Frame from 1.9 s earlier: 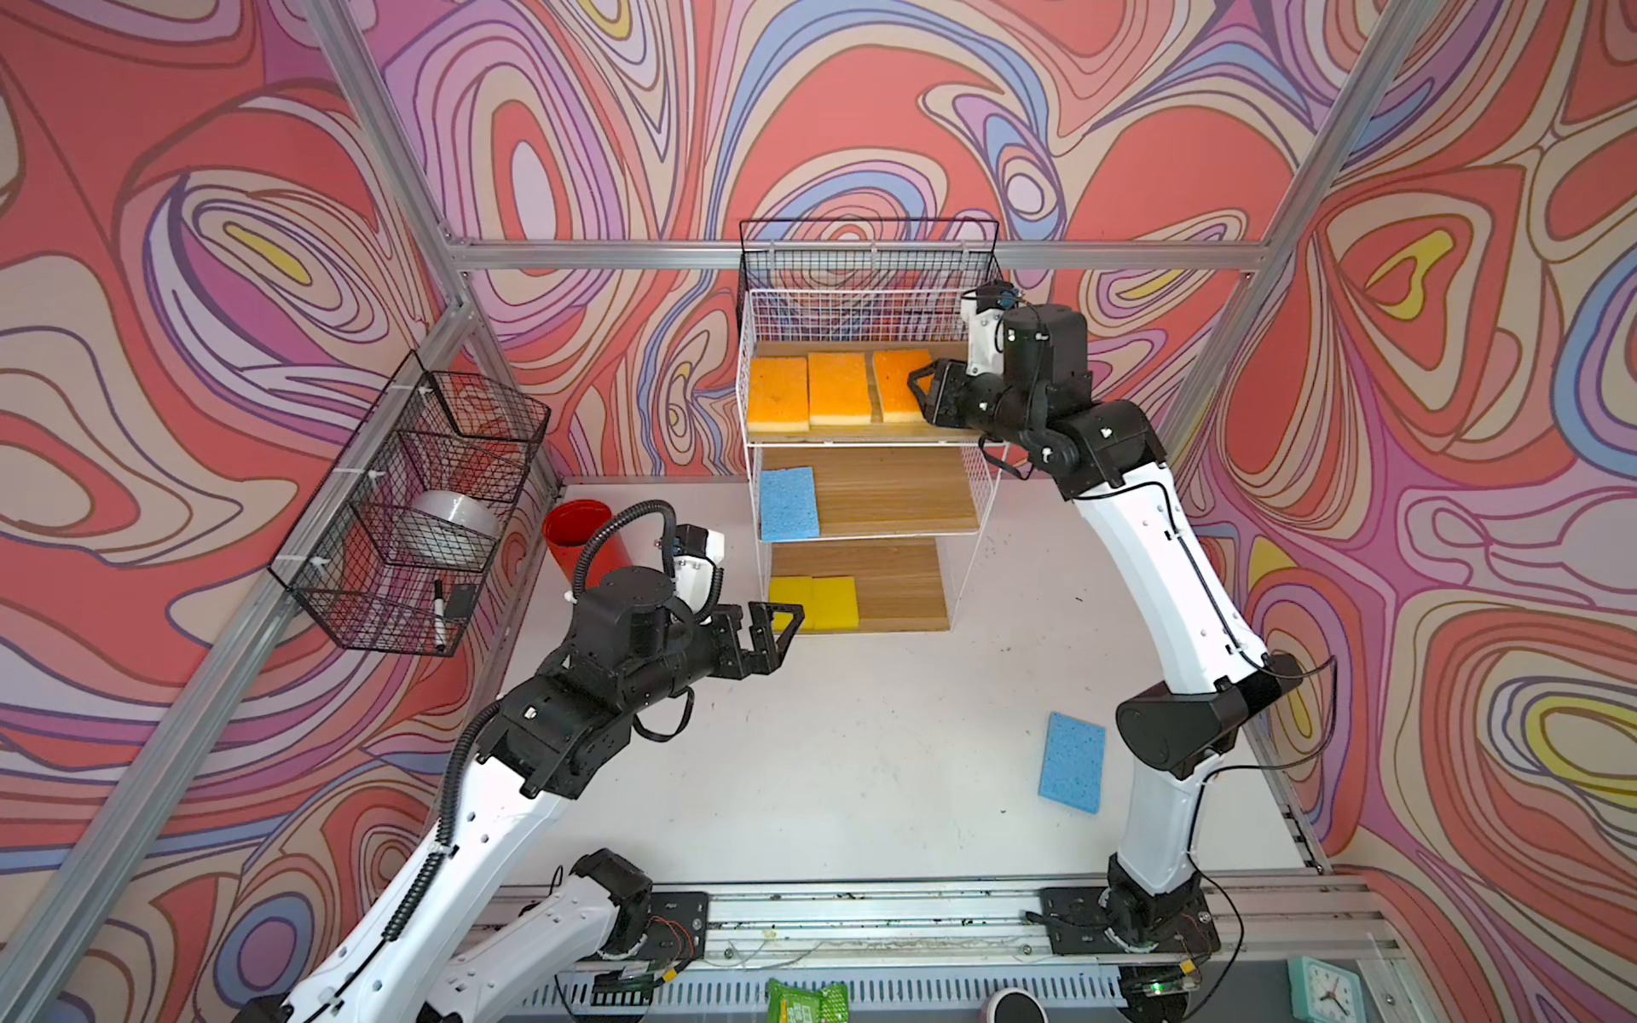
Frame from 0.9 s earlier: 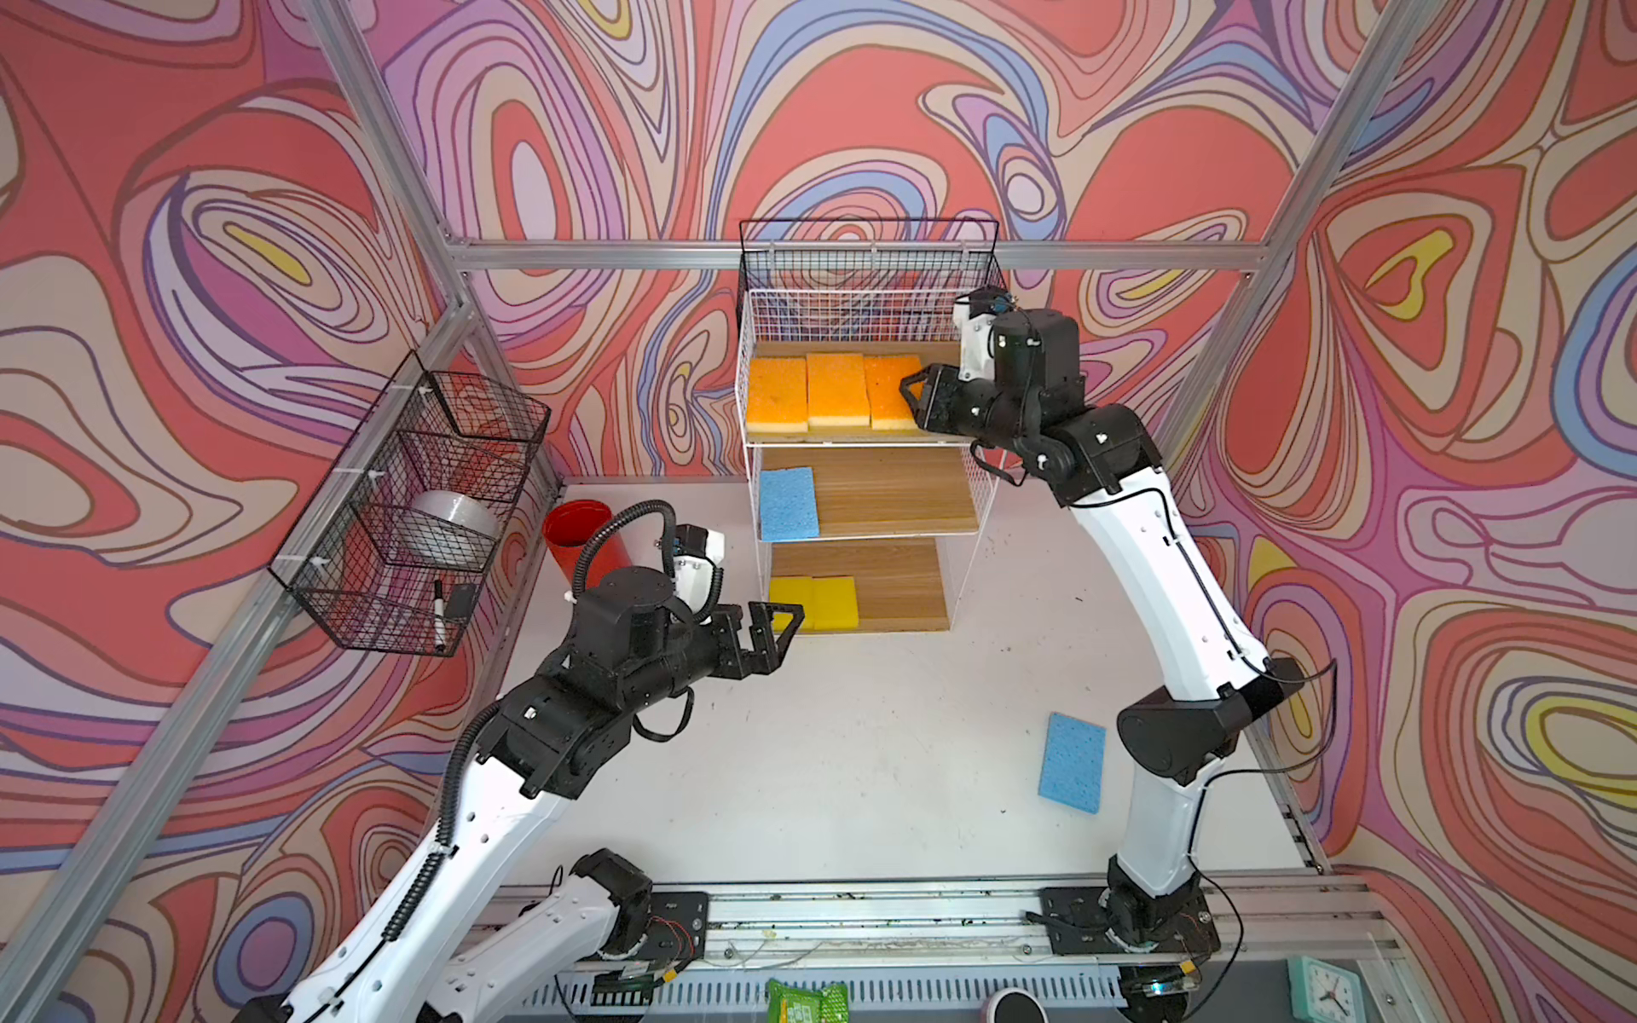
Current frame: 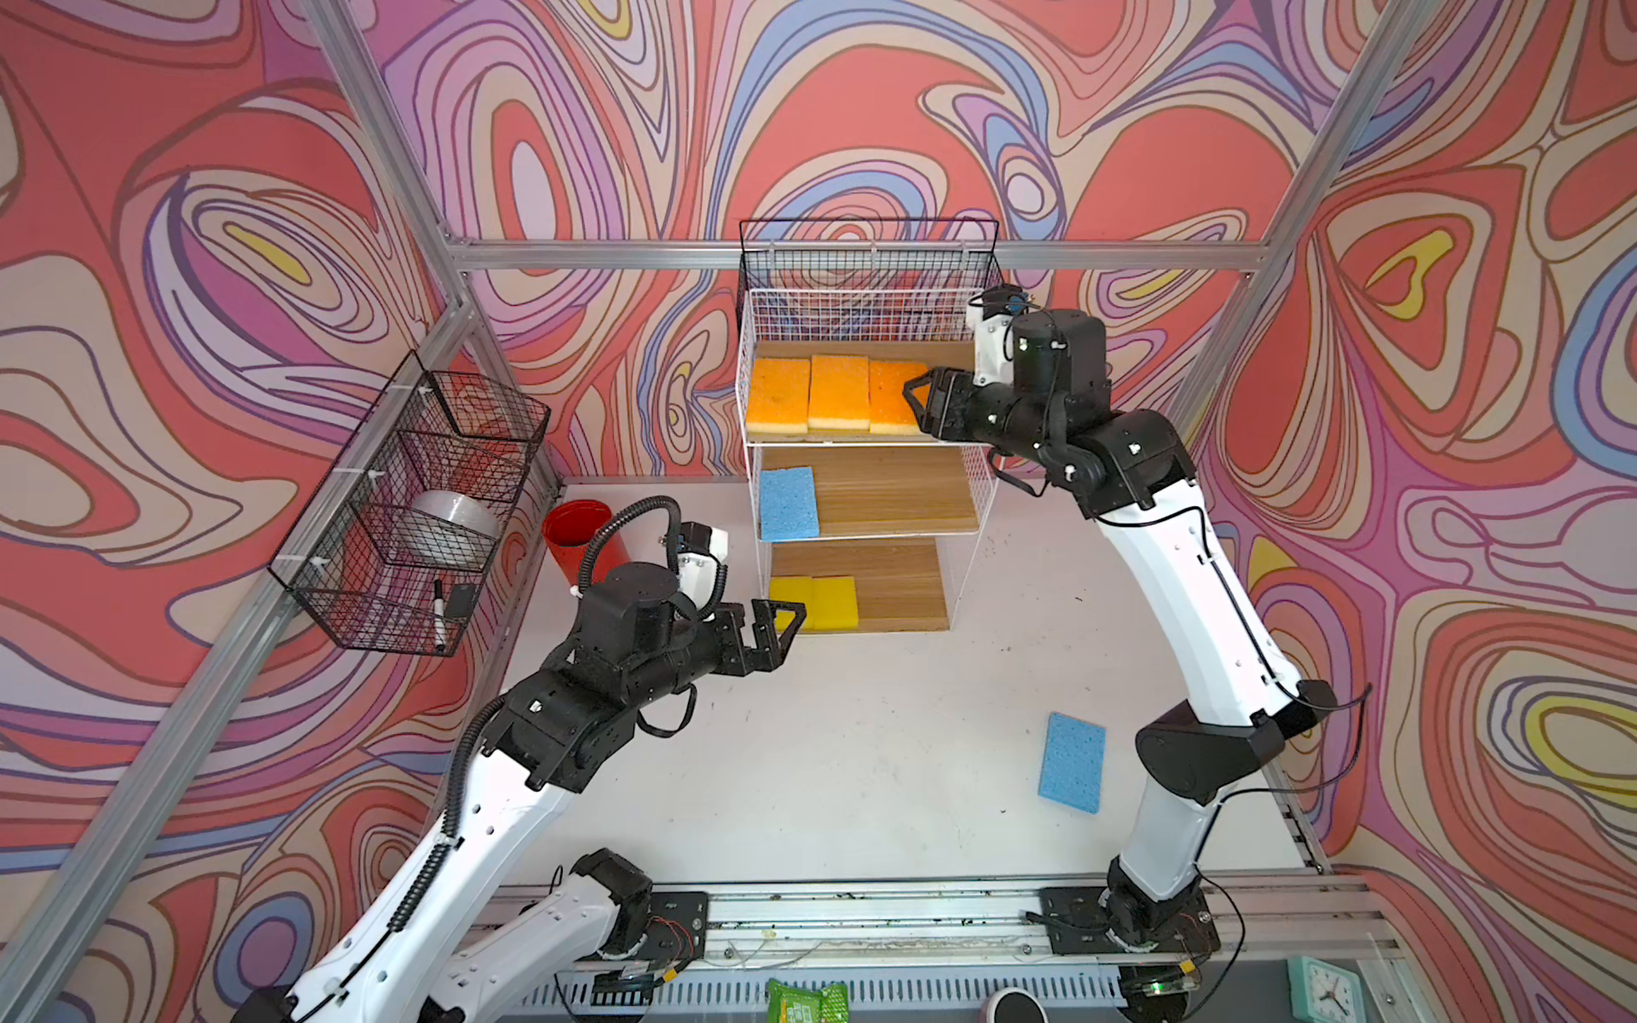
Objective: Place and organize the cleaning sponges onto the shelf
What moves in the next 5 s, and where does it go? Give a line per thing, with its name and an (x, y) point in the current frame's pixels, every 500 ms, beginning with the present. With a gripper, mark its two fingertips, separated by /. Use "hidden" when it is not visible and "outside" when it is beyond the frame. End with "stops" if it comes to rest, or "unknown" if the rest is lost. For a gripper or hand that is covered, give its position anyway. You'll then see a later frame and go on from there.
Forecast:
blue sponge: (1072, 762) (1072, 762) (1072, 762) (1072, 762) (1072, 762) hidden hidden (883, 726) stops
robot's left gripper: (747, 609)/(804, 610) (745, 617)/(804, 619) (740, 693)/(795, 690) (742, 739)/(793, 730) (752, 733)/(800, 724) (754, 731)/(802, 722) (749, 732)/(797, 724) (743, 733)/(792, 725) (745, 733)/(796, 723) stops
robot's right gripper: (907, 388)/(943, 392) (940, 464)/(978, 464) (1003, 639)/(1035, 643) (1034, 742)/(1067, 756) (1033, 755)/(1056, 768) (1041, 762)/(1041, 762) (914, 723)/(914, 723) (836, 730)/(865, 733) (897, 724)/(903, 724) (902, 741)/(915, 744) (899, 748)/(905, 749)

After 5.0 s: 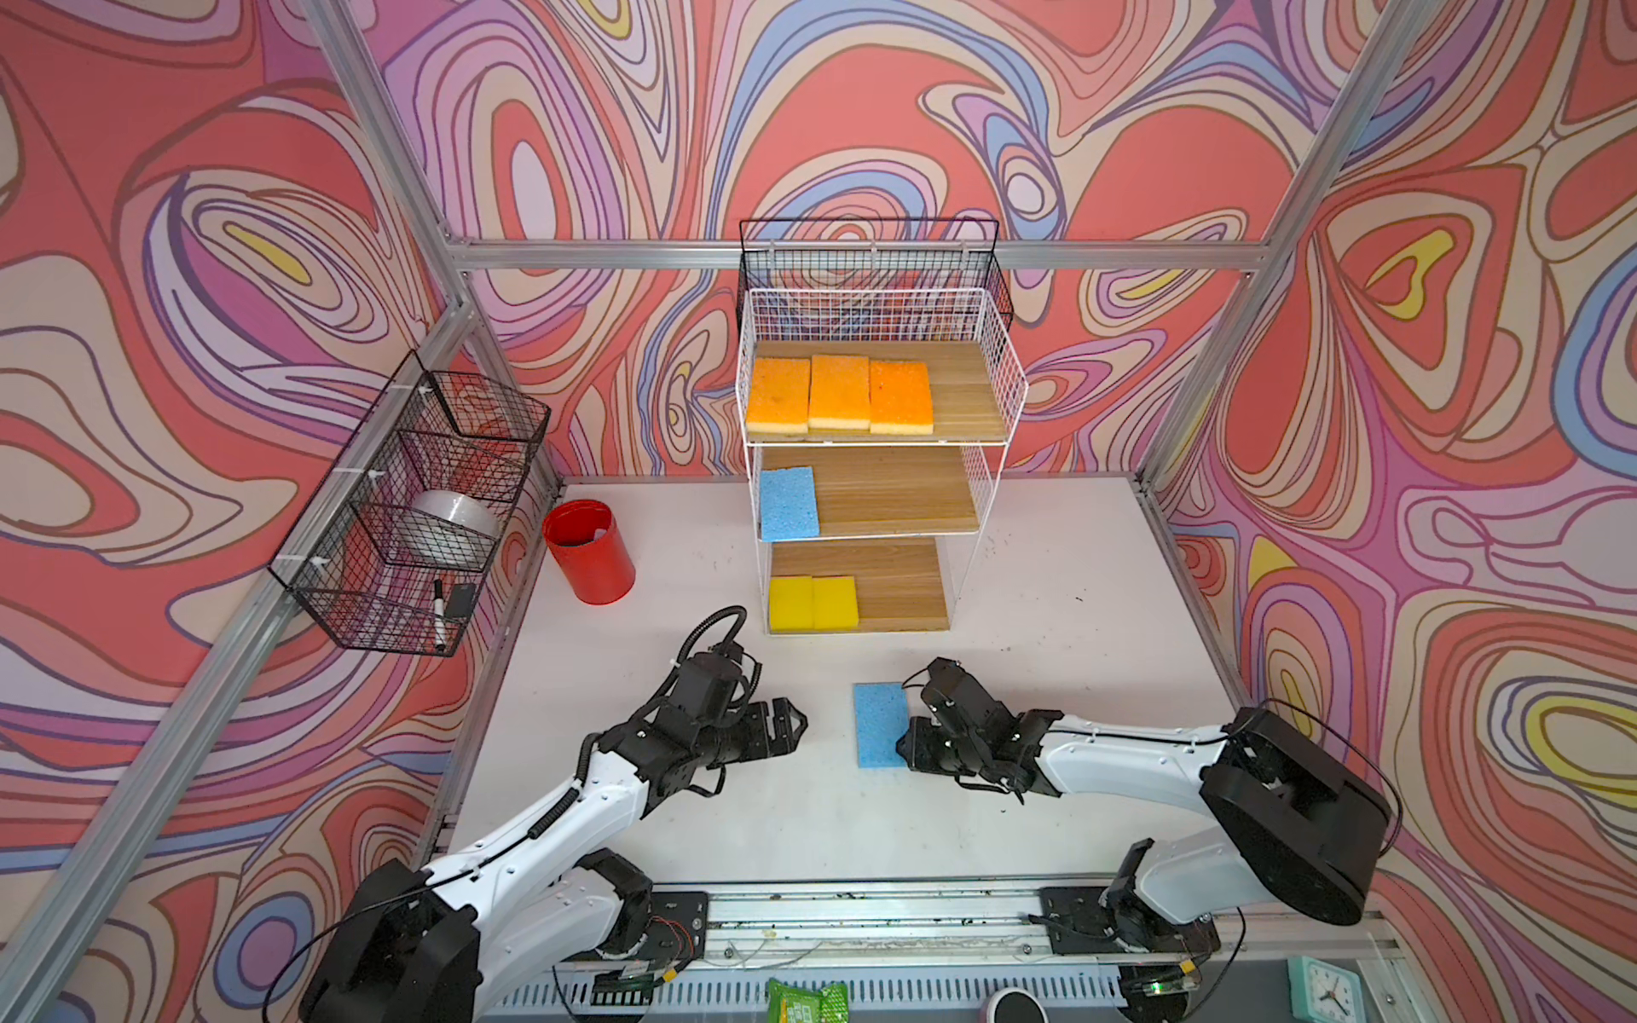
blue sponge: (883, 724) (880, 699) (873, 639) (858, 573) (848, 540) (849, 522) (849, 509) stops
robot's left gripper: (755, 732)/(806, 723) (749, 728)/(799, 719) (735, 701)/(789, 695) (735, 672)/(791, 668) stops
robot's right gripper: (899, 748)/(905, 749) (898, 736)/(898, 736) (896, 671)/(896, 671) (873, 594)/(873, 594) (869, 563)/(869, 563) (869, 546)/(869, 546) (871, 536)/(871, 536) (873, 519)/(873, 519) (871, 519)/(871, 519) stops

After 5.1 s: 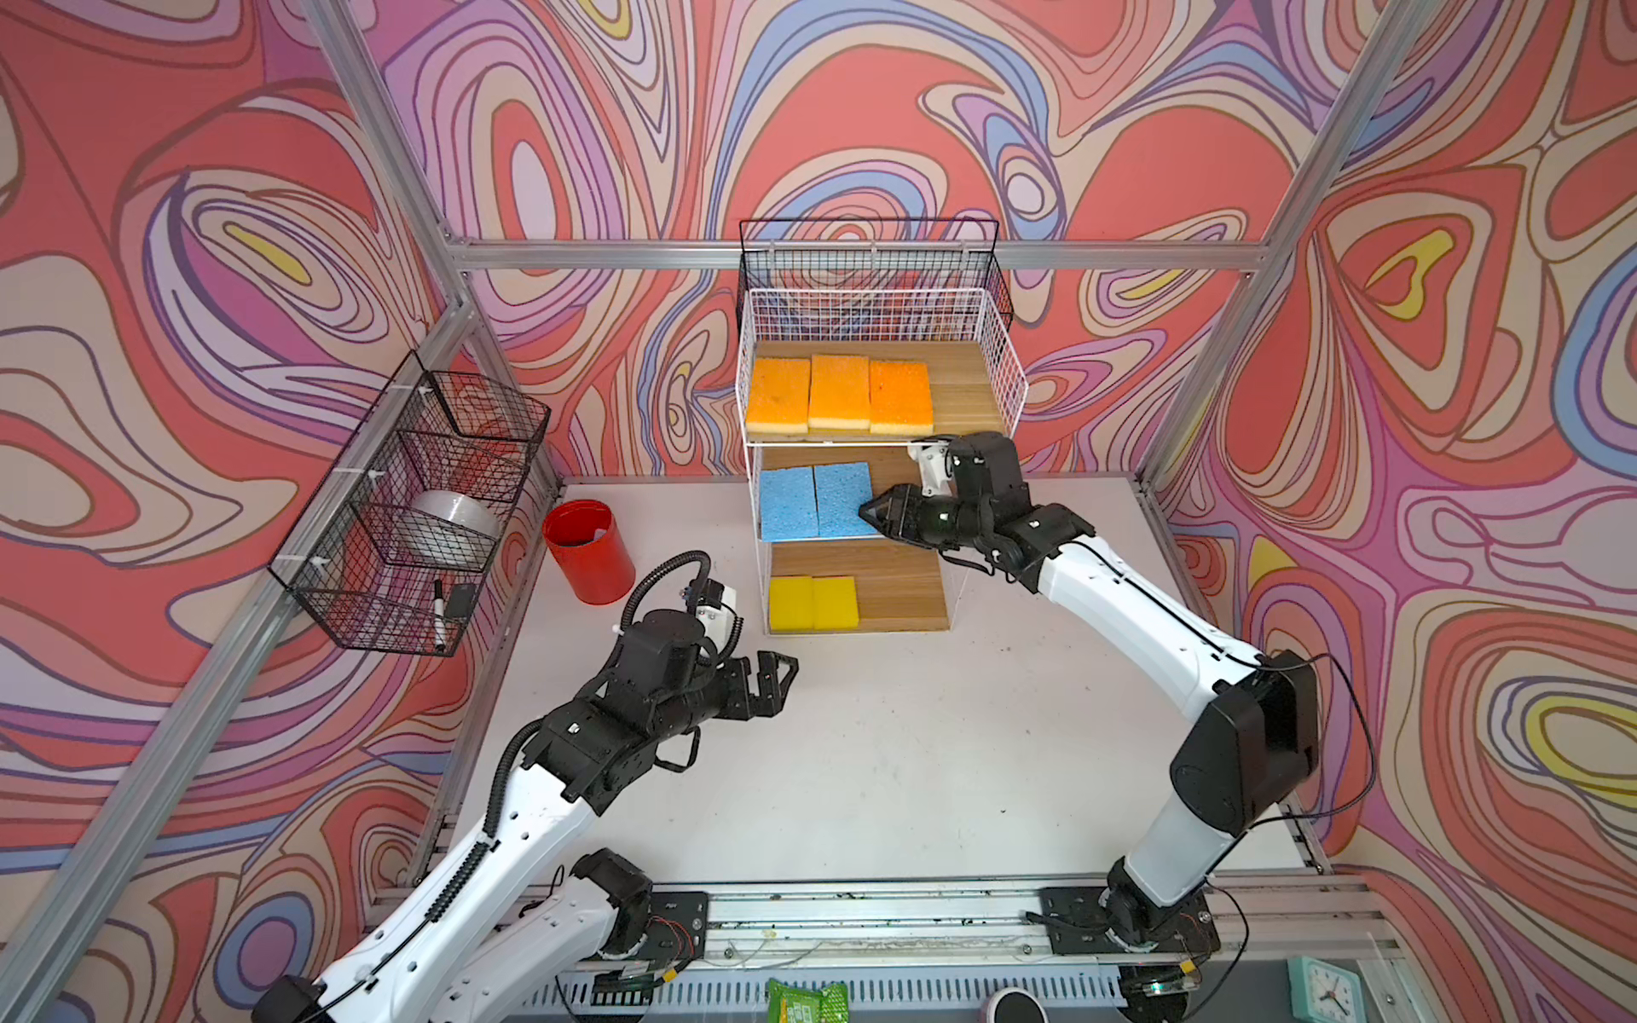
robot's left gripper: (737, 663)/(796, 665) (738, 664)/(797, 665) (737, 666)/(796, 668) (731, 667)/(791, 668) (714, 680)/(775, 678) (656, 702)/(726, 691) (622, 688)/(695, 673) (591, 654)/(660, 635) (603, 646)/(667, 634) (616, 640)/(678, 634) (623, 624)/(685, 619)
robot's right gripper: (861, 510)/(876, 515) (854, 511)/(866, 515) (855, 510)/(875, 516) (870, 527)/(892, 532) (887, 559)/(907, 560) (976, 618)/(1015, 622) (1043, 643)/(1109, 662) (1045, 612)/(1110, 633) (1059, 611)/(1121, 634) (1058, 600)/(1120, 623) (1071, 607)/(1134, 630)

